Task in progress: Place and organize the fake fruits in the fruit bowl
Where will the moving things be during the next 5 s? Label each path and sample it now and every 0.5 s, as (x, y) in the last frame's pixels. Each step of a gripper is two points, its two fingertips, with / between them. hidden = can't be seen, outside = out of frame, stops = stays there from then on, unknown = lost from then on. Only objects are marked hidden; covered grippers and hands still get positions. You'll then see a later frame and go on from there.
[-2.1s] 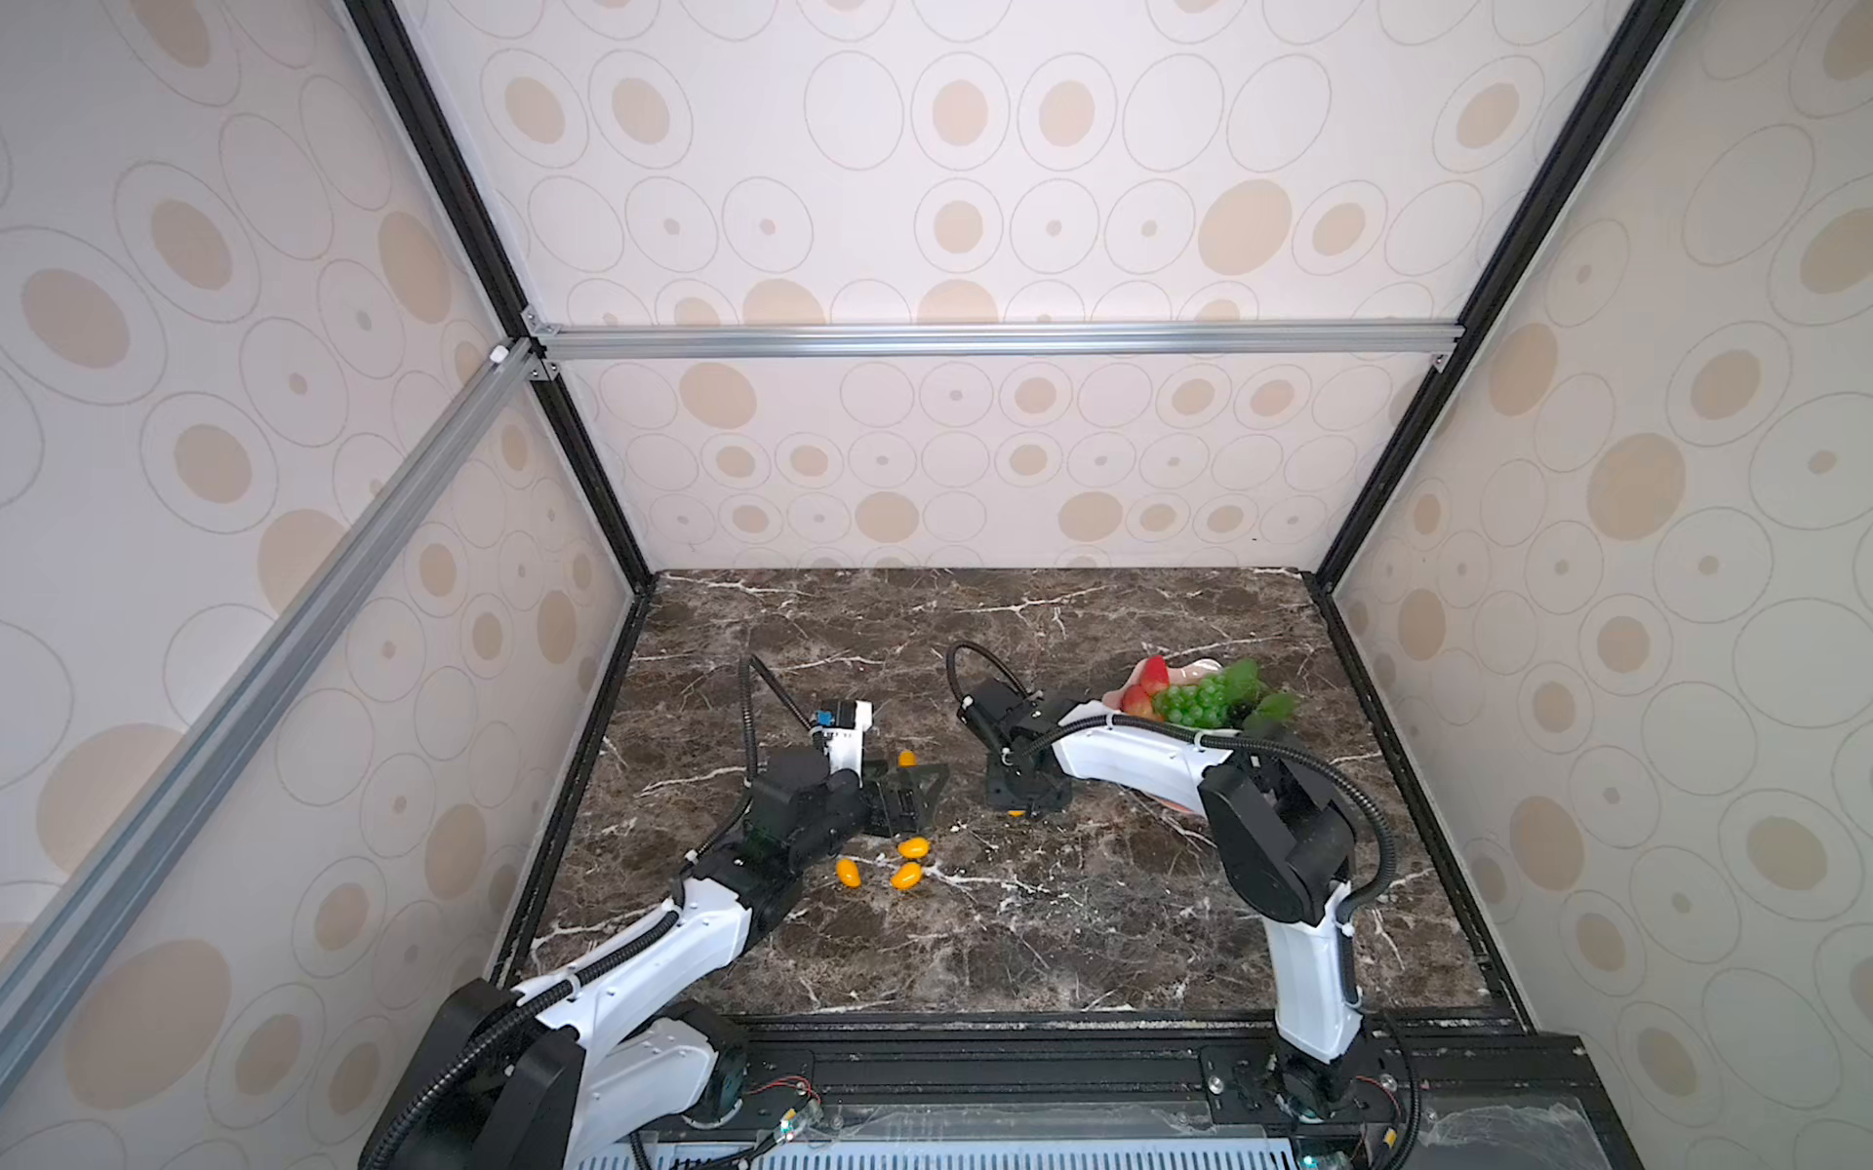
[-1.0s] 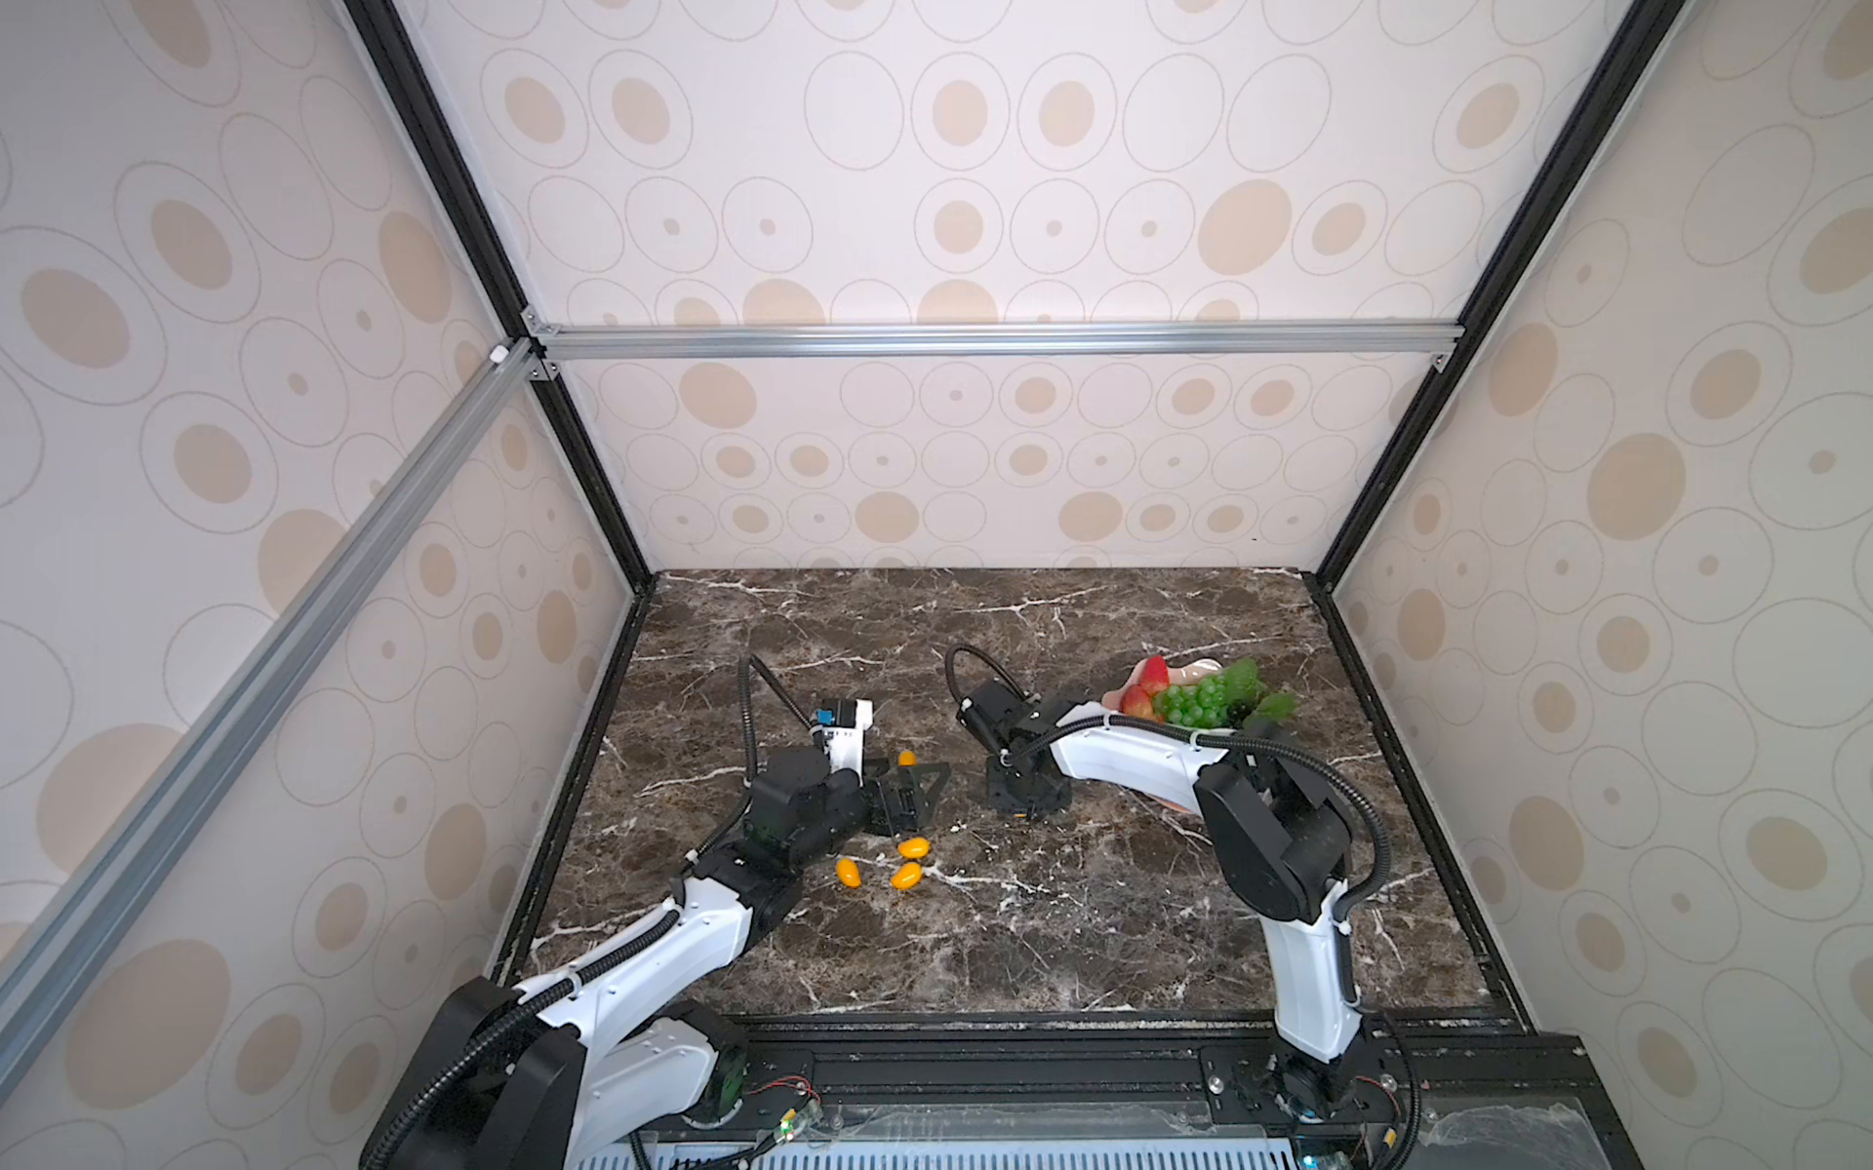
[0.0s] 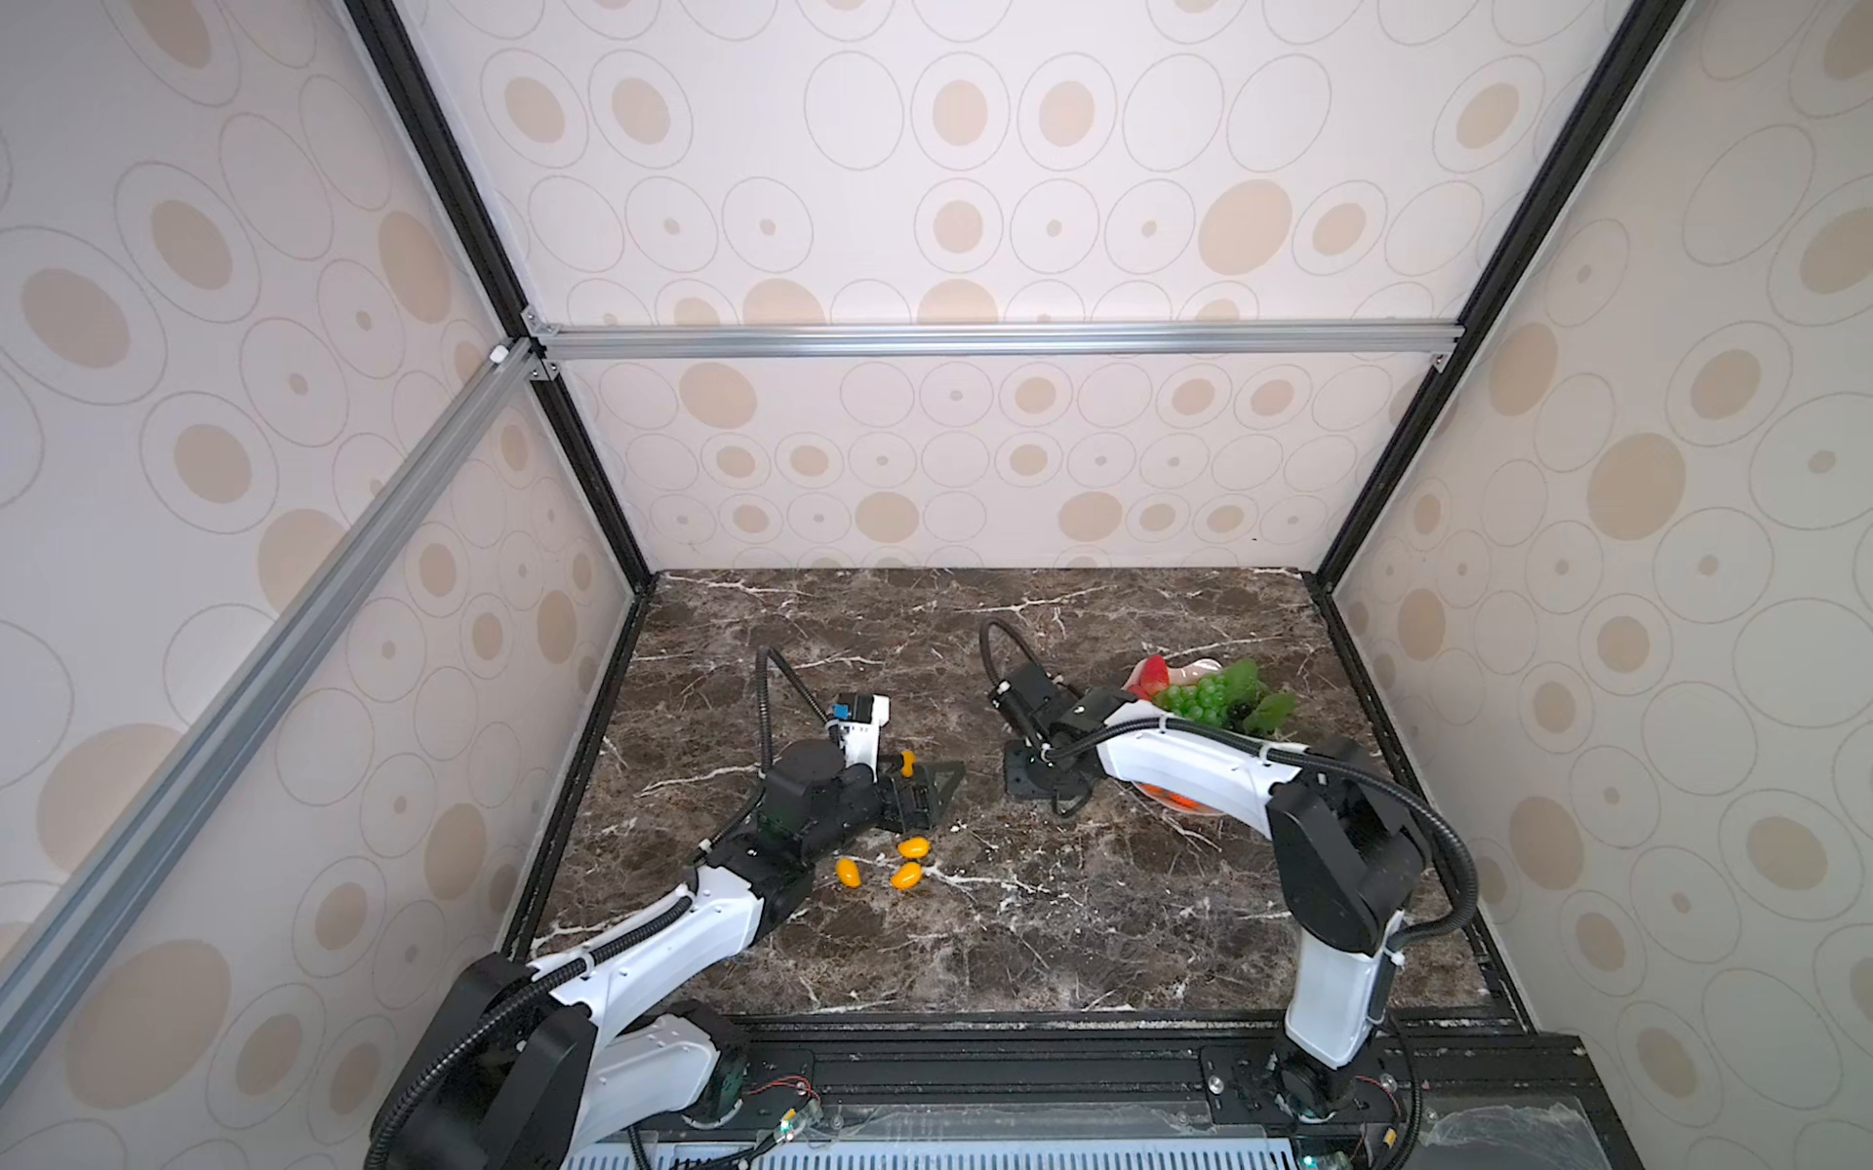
left gripper: (963, 766)/(948, 810) (996, 766)/(978, 810) (1012, 770)/(991, 813) (1027, 771)/(1006, 812) (1060, 771)/(1035, 812) (1088, 777)/(1060, 816) (1106, 781)/(1077, 819) (1079, 771)/(1054, 812) (1019, 754)/(1001, 801) (904, 749)/(898, 801) (863, 752)/(860, 802)
right gripper: (1013, 790)/(1039, 796) (1068, 743)/(1094, 749) (1080, 733)/(1106, 739) (1097, 728)/(1124, 734) (1128, 725)/(1154, 731) (1148, 732)/(1175, 740) (1161, 737)/(1189, 746) (1151, 738)/(1184, 747) (1118, 744)/(1152, 753) (972, 770)/(1004, 778) (898, 758)/(930, 761)

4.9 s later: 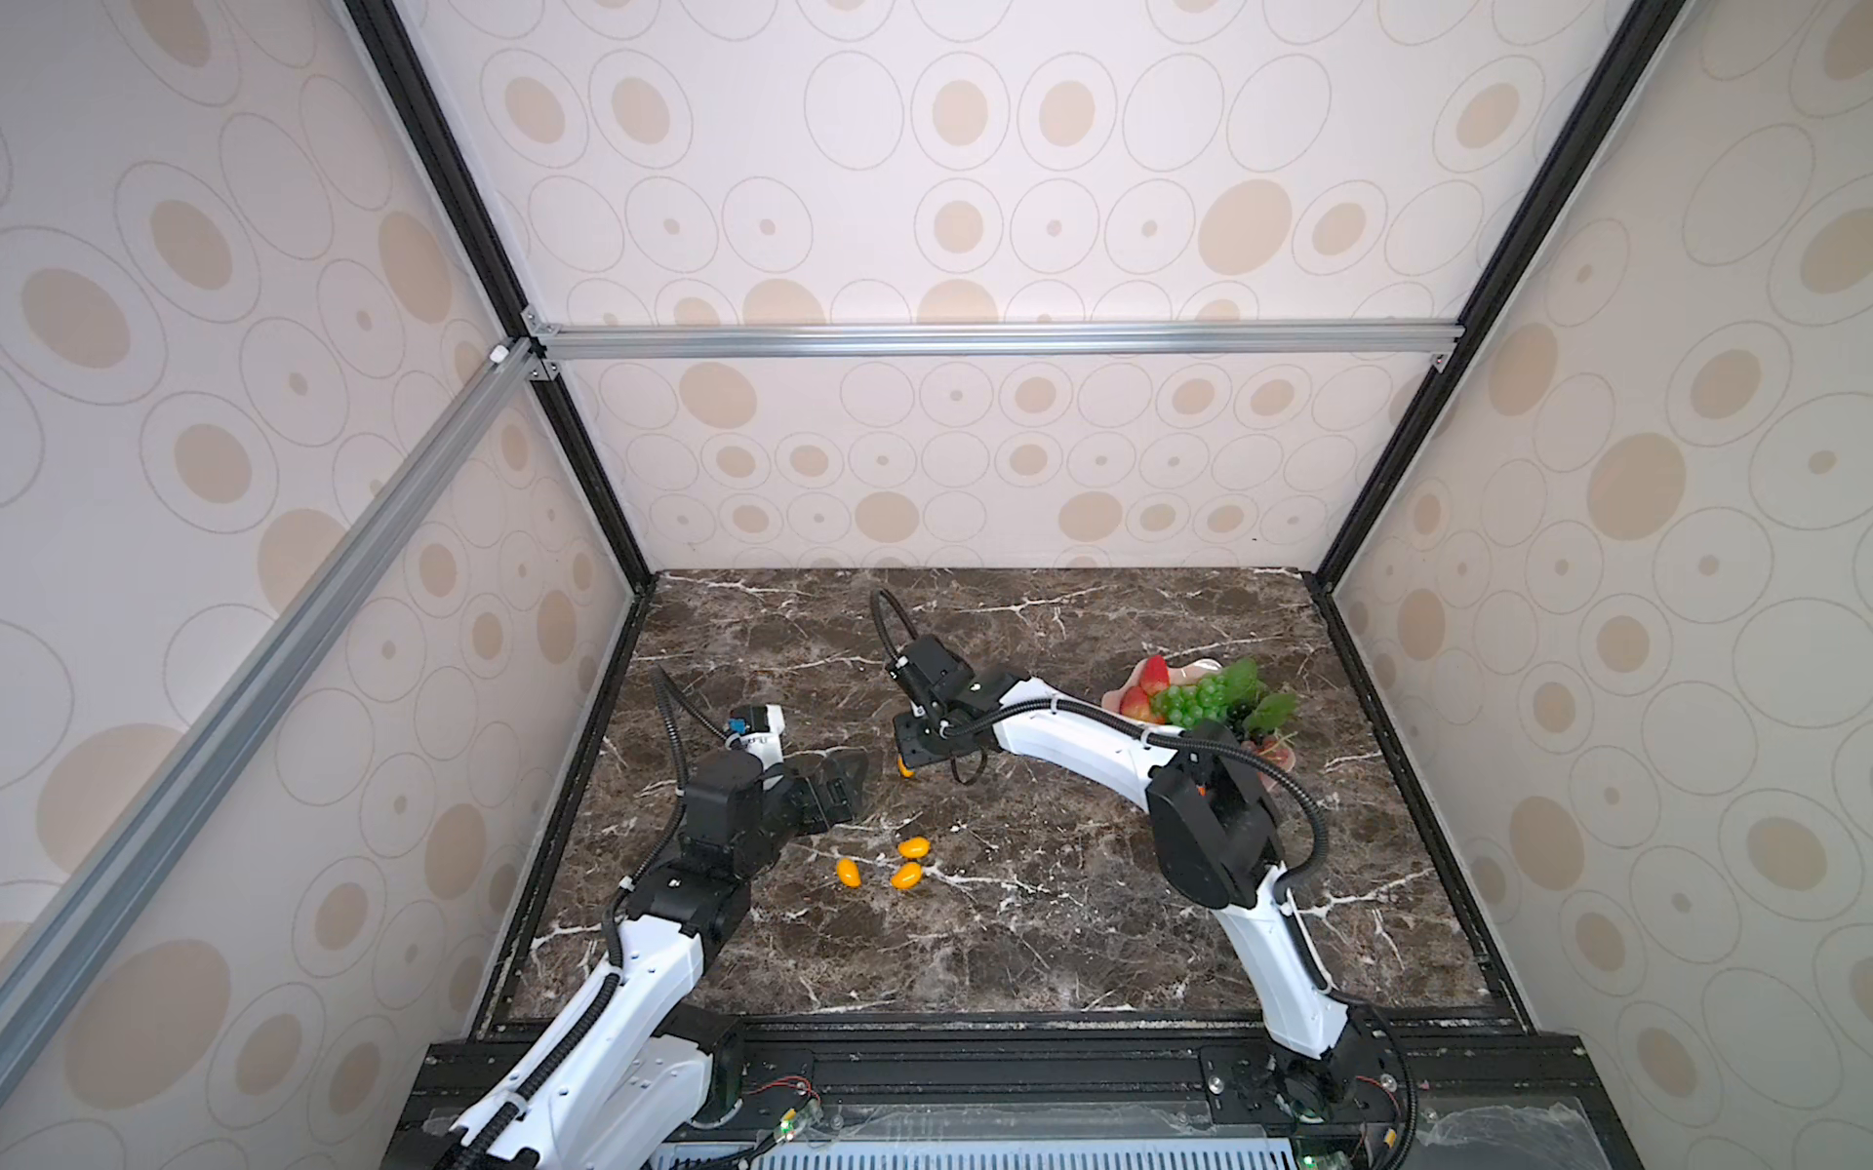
left gripper: (863, 752)/(860, 801) (863, 752)/(860, 803) (863, 752)/(860, 804) (861, 752)/(858, 804) (871, 752)/(867, 803) (920, 752)/(907, 796) (996, 741)/(978, 781) (1067, 731)/(1048, 771) (1114, 730)/(1096, 771) stops
right gripper: (898, 758)/(931, 760) (894, 763)/(926, 762) (890, 769)/(922, 763) (893, 769)/(919, 763) (904, 766)/(931, 760) (962, 751)/(988, 750) (1075, 750)/(1102, 753) (1147, 741)/(1174, 749) (1173, 736)/(1199, 745) stops

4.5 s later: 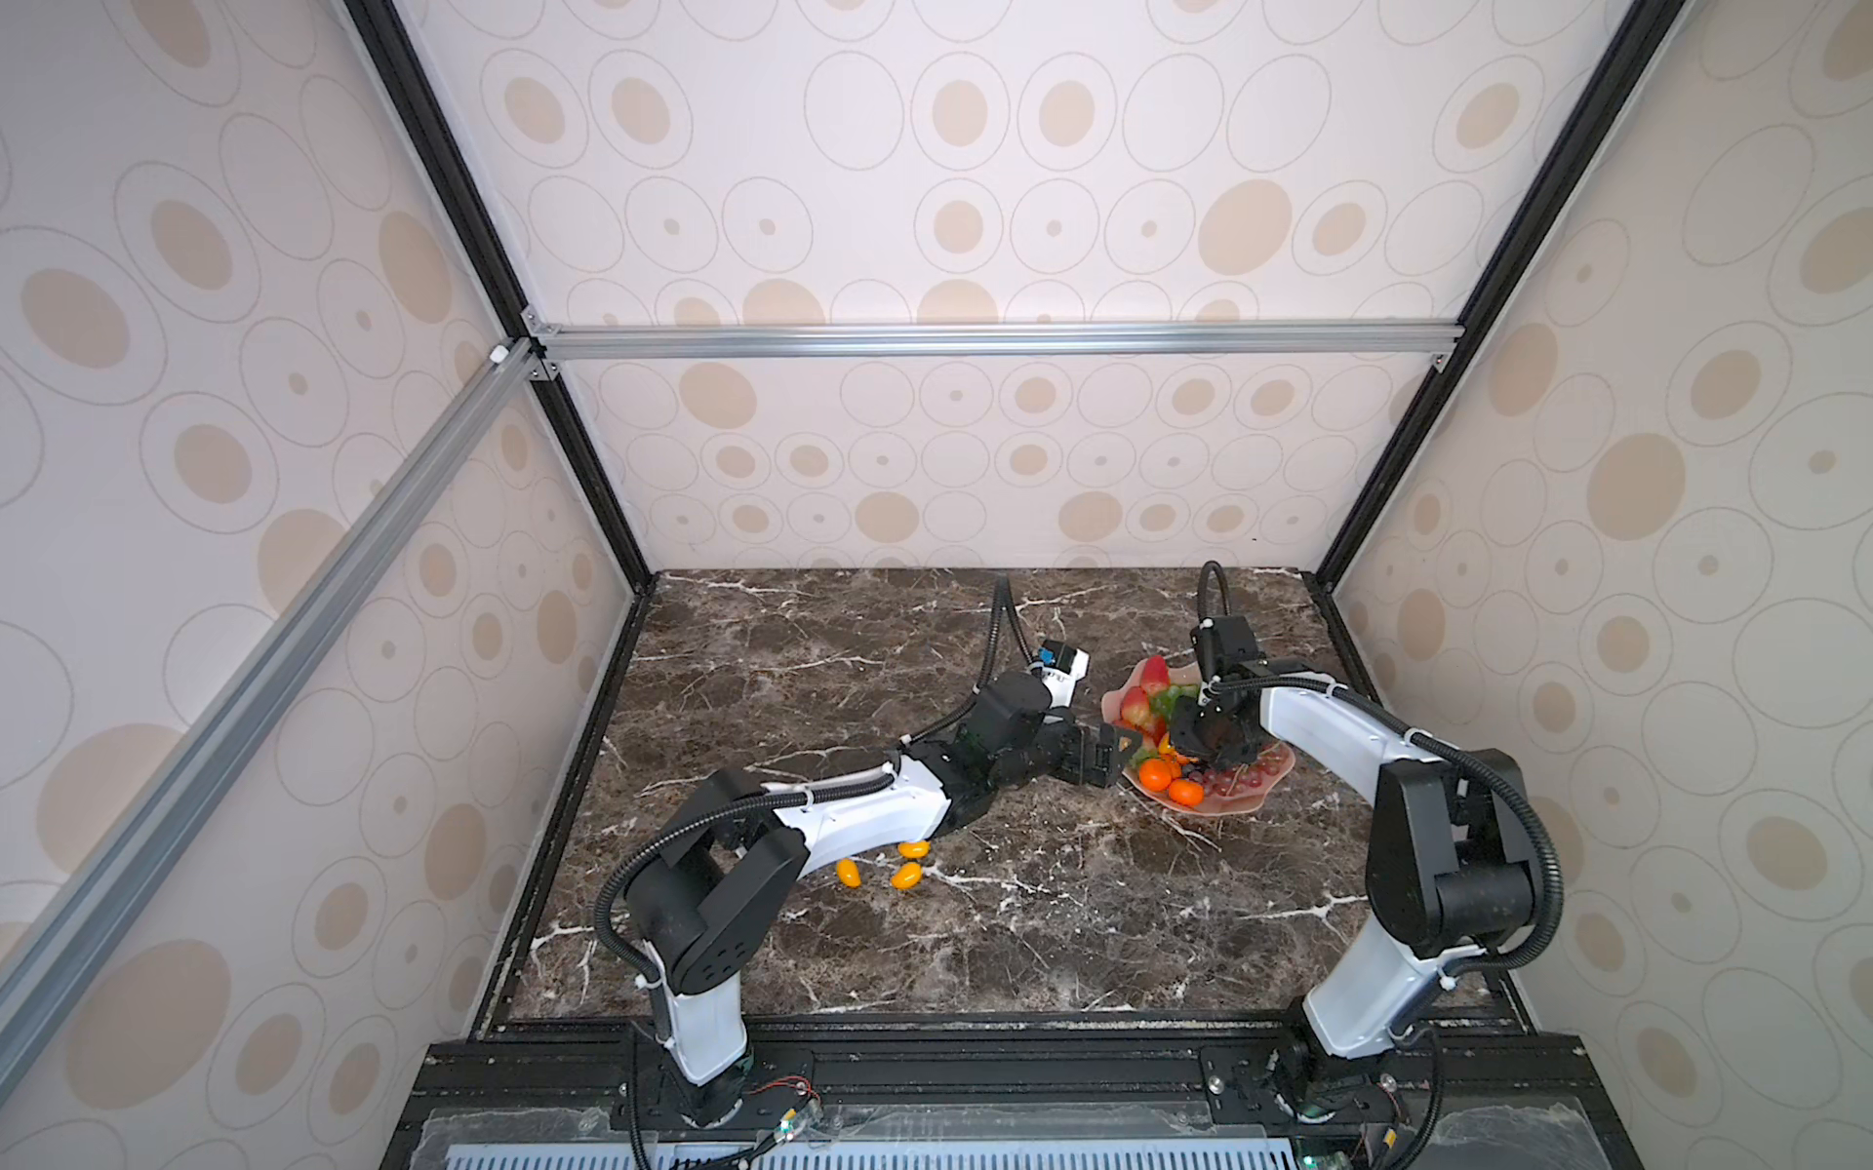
left gripper: (1133, 743)/(1115, 781) (1119, 740)/(1101, 779) (1105, 737)/(1088, 777) (1080, 737)/(1065, 781) (984, 745)/(973, 792) (903, 754)/(896, 802) (846, 766)/(849, 818) (802, 778)/(812, 829) (784, 790)/(800, 835) stops
right gripper: (1171, 740)/(1197, 749) (1162, 740)/(1191, 749) (1154, 740)/(1184, 749) (1127, 749)/(1159, 758) (1019, 796)/(1051, 798) (953, 814)/(985, 810) (907, 836)/(938, 832) (861, 863)/(890, 865) (838, 871)/(867, 883) stops

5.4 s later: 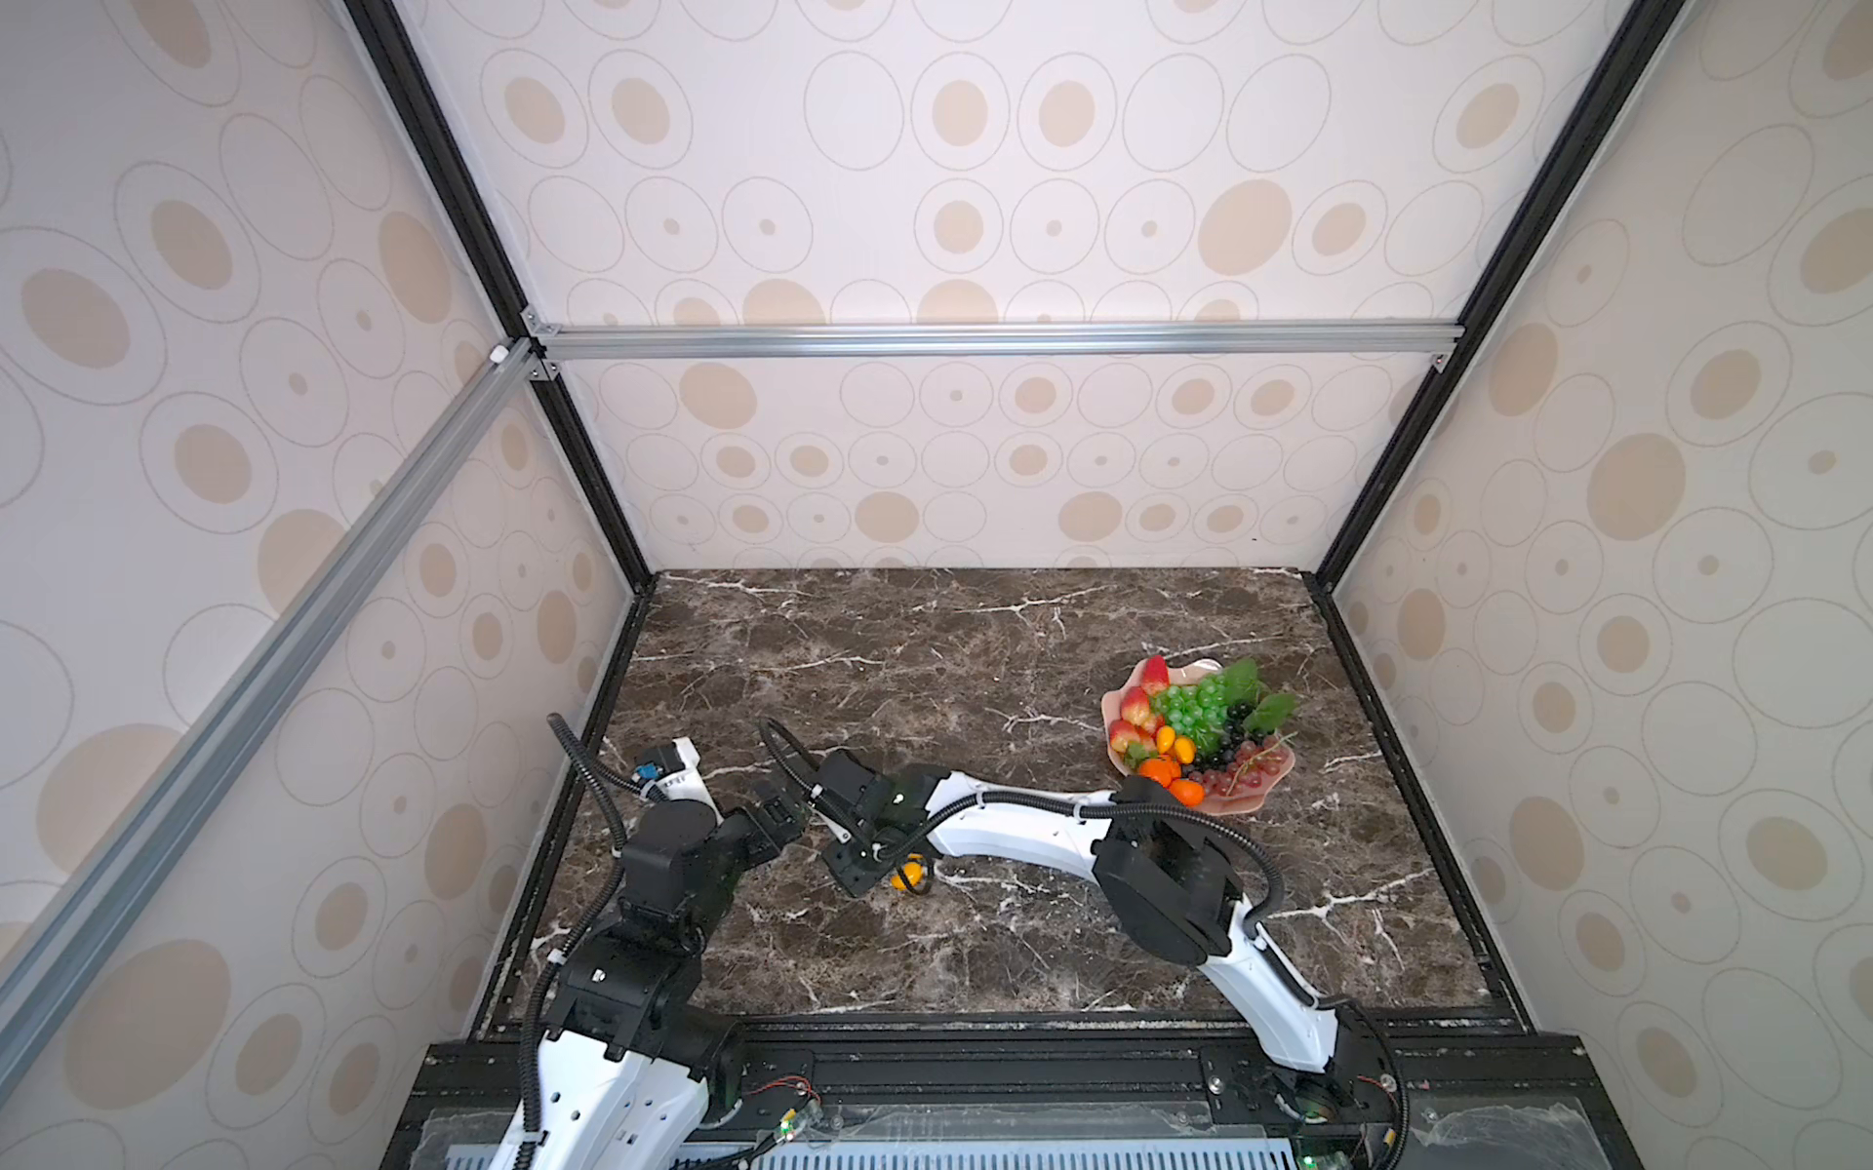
left gripper: (790, 784)/(805, 831) (822, 758)/(831, 807) (882, 747)/(882, 793) (974, 744)/(965, 789) (1065, 740)/(1048, 784) (1093, 756)/(1074, 798) (1106, 763)/(1086, 804) (1100, 758)/(1080, 799) (1013, 746)/(998, 793) (875, 740)/(875, 793) (811, 755)/(816, 804)
right gripper: (837, 872)/(860, 883) (863, 863)/(887, 872) (957, 818)/(981, 824) (1064, 783)/(1089, 791) (1171, 749)/(1197, 758) (1175, 749)/(1201, 758) (1176, 749)/(1206, 758) (1176, 740)/(1209, 749) (1106, 760)/(1138, 766) (963, 834)/(992, 839) (901, 842)/(931, 851)

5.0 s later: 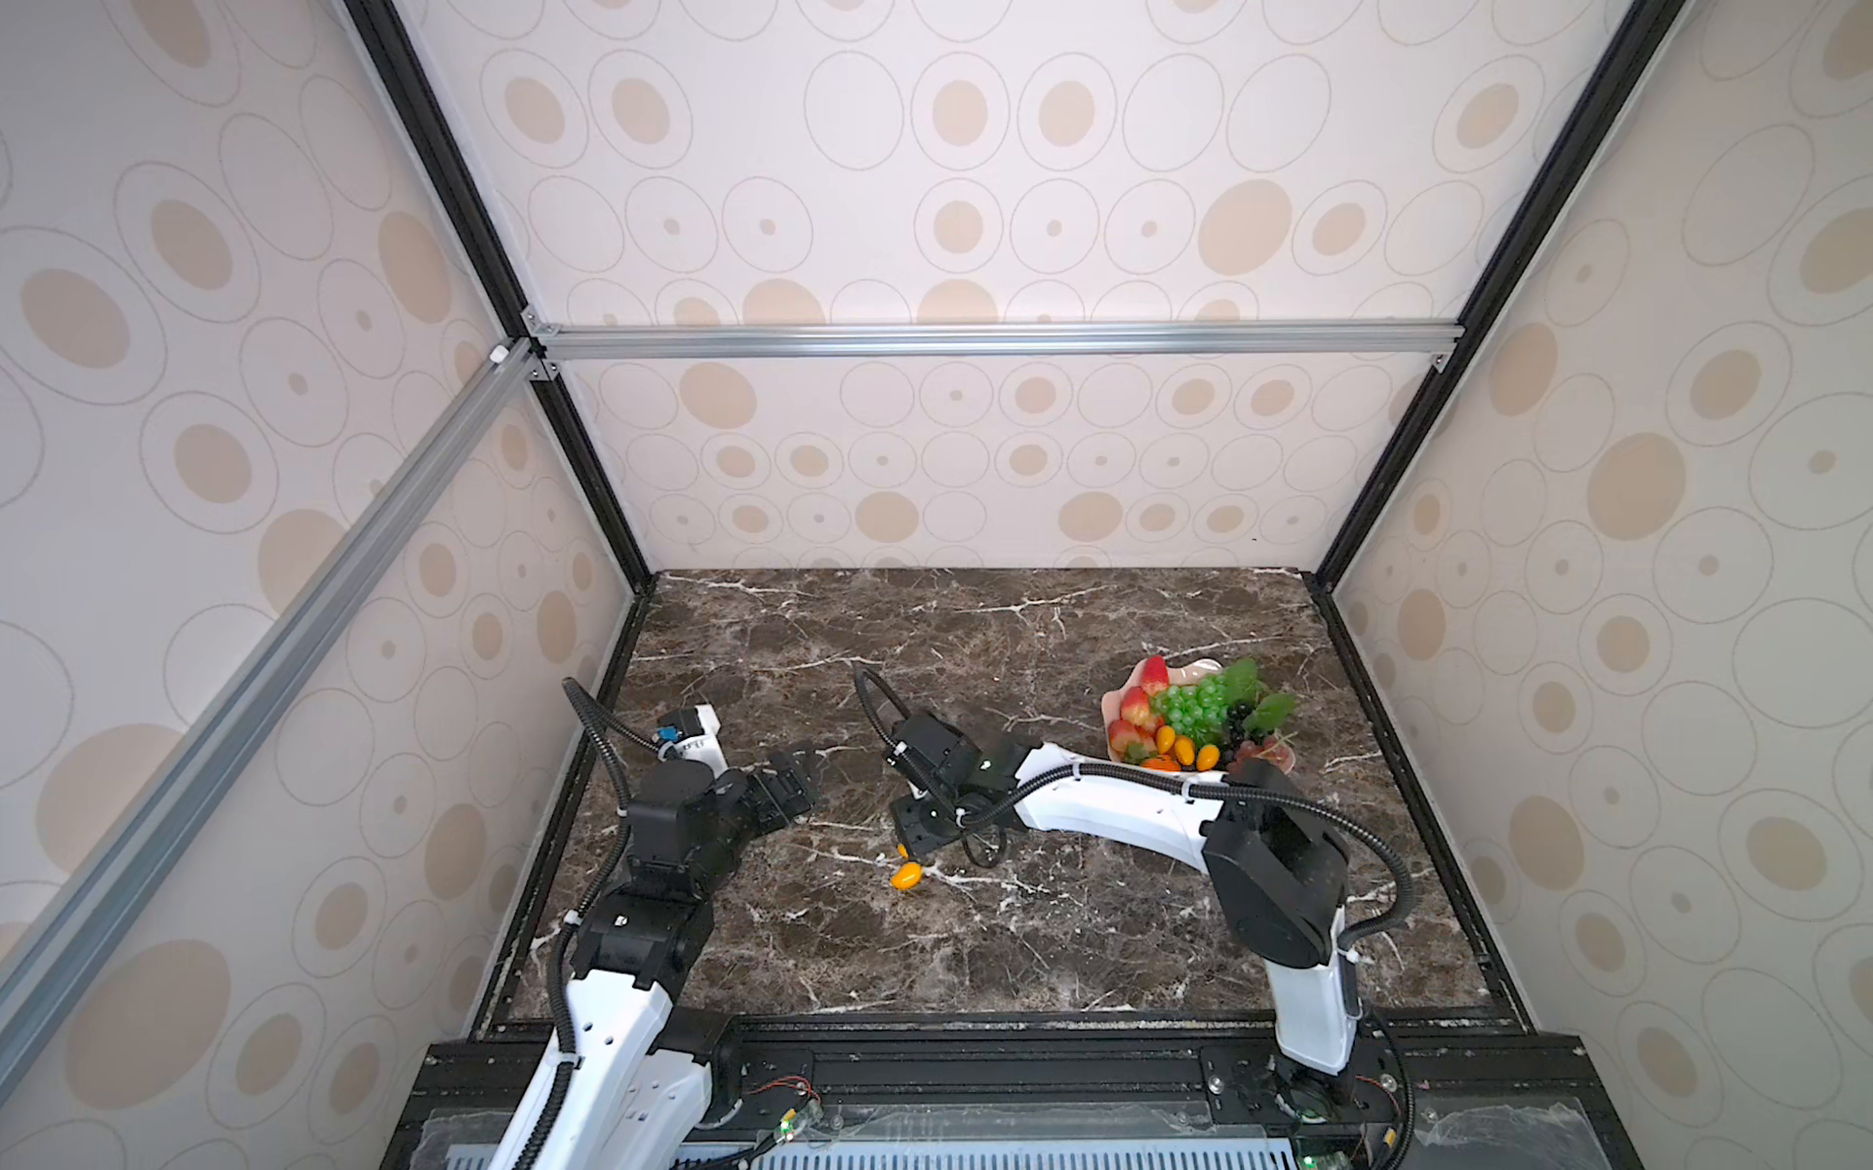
left gripper: (811, 755)/(816, 804) (806, 755)/(812, 804) (805, 755)/(811, 804) (805, 757)/(811, 804) (839, 752)/(839, 800) (881, 744)/(874, 794) (997, 741)/(980, 789) (1075, 752)/(1055, 797) (1092, 760)/(1071, 804) (1049, 746)/(1031, 792) (937, 742)/(930, 791)
right gripper: (901, 842)/(931, 851) (894, 847)/(926, 854) (897, 851)/(922, 856) (898, 851)/(922, 857) (943, 825)/(966, 830) (999, 793)/(1022, 796) (1101, 763)/(1127, 768) (1156, 752)/(1182, 759) (1160, 752)/(1190, 760) (1122, 752)/(1154, 759) (1024, 792)/(1054, 801)

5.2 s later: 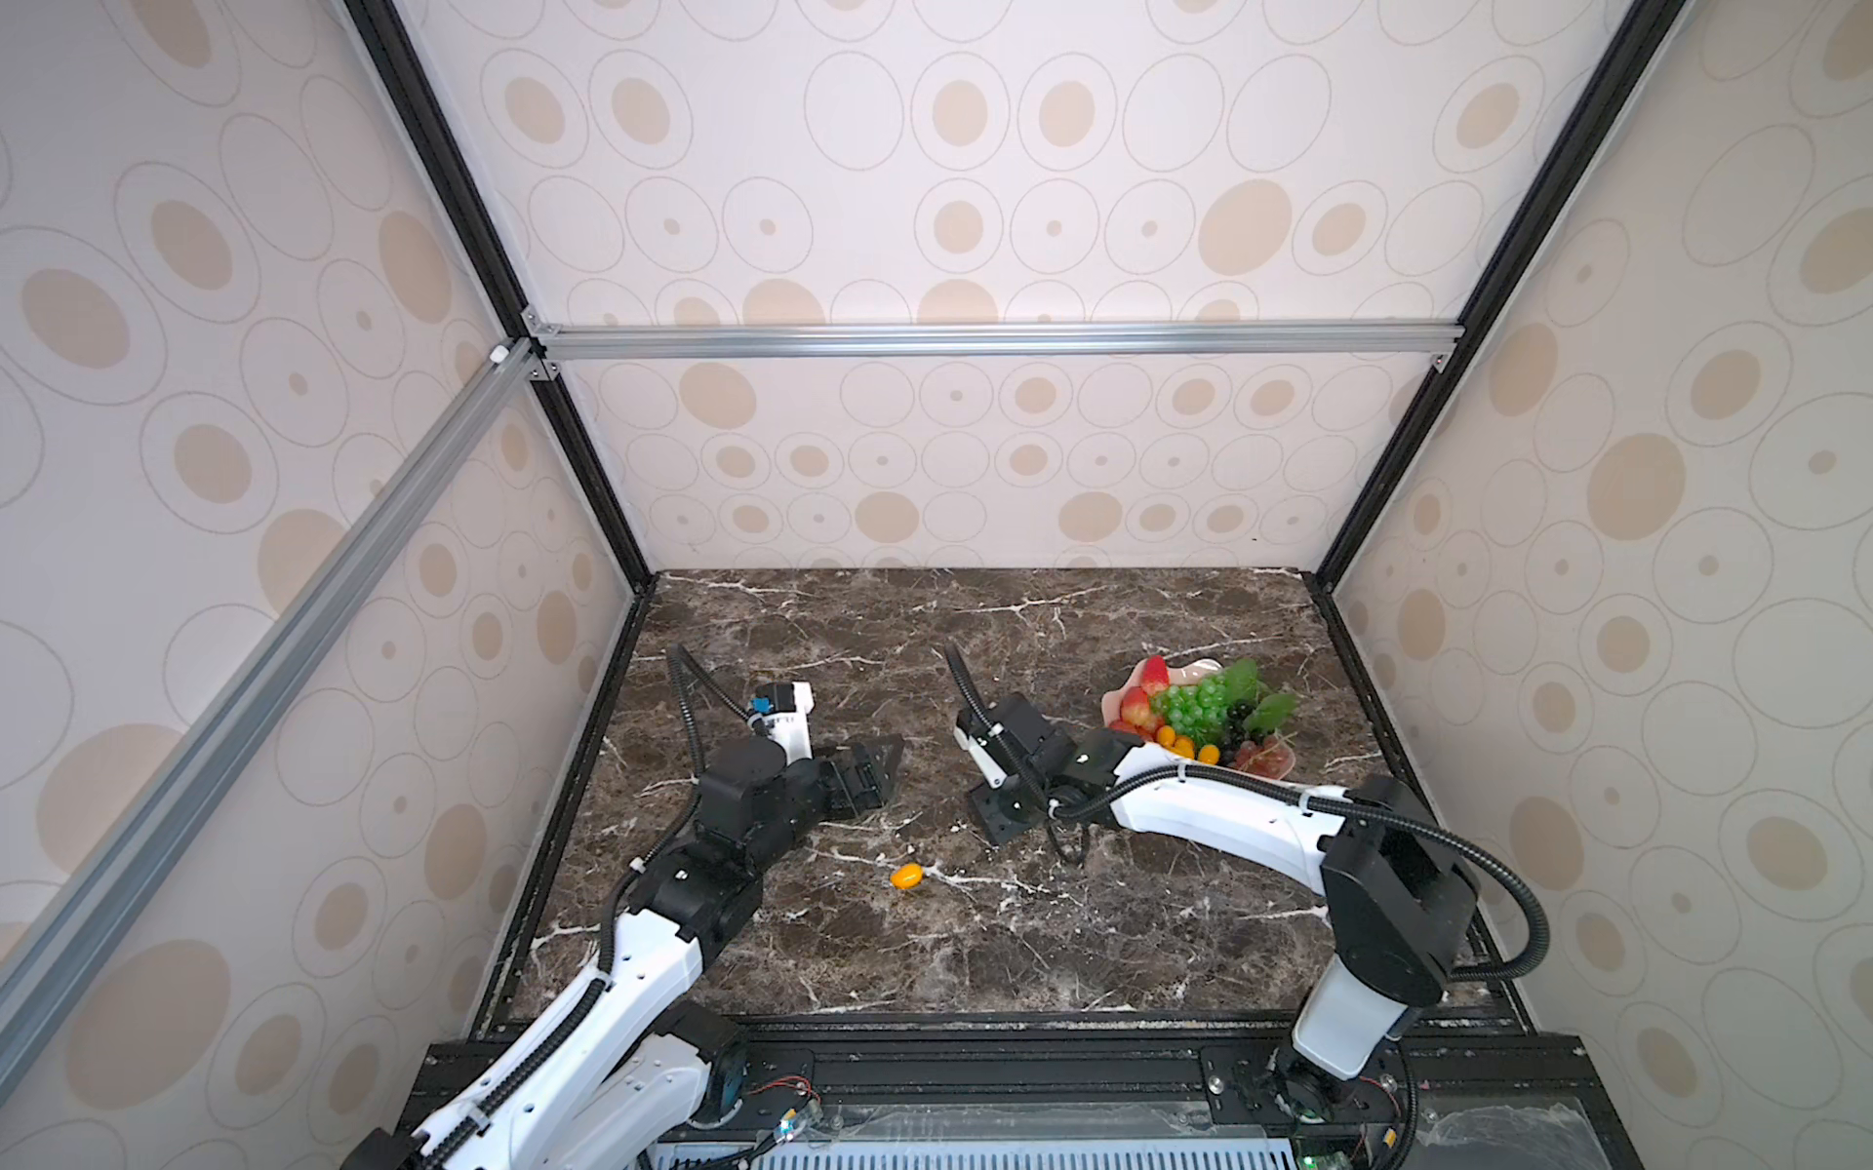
small orange kumquat: (907, 875) hidden hidden hidden hidden hidden hidden (1074, 760) hidden hidden hidden
left gripper: (881, 746)/(881, 796) (849, 753)/(853, 802) (818, 760)/(824, 808) (793, 766)/(802, 813) (795, 766)/(804, 813) (796, 766)/(805, 813) (844, 764)/(844, 811) (925, 760)/(910, 807) (1043, 747)/(1024, 792) (1090, 748)/(1070, 792) (1086, 746)/(1065, 790)
right gripper: (975, 819)/(1004, 831) (943, 839)/(975, 853) (912, 859)/(945, 875) (888, 875)/(922, 891) (893, 875)/(922, 889) (895, 875)/(922, 889) (961, 834)/(987, 849) (1071, 766)/(1095, 781) (1152, 758)/(1178, 766) (1176, 749)/(1204, 755) (1176, 749)/(1209, 755)

